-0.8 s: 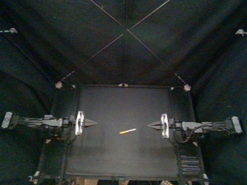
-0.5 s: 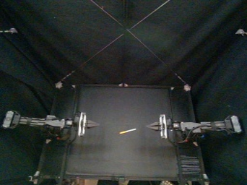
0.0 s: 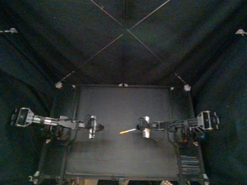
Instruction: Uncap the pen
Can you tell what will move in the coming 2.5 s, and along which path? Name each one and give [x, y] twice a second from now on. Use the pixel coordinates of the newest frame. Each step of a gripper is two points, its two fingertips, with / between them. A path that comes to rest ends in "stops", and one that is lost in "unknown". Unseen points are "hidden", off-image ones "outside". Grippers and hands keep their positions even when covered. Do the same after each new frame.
white pen with yellow cap: [128, 131] [128, 131] [127, 129] [125, 128] stops
robot's left gripper: [107, 128]/[106, 131] [107, 126]/[107, 132] [111, 126]/[110, 133] [117, 124]/[117, 133] [119, 124]/[118, 132] [118, 126]/[118, 129]
robot's right gripper: [137, 134]/[137, 128] [136, 136]/[137, 128] [136, 133]/[136, 130] [133, 133]/[133, 129] stops

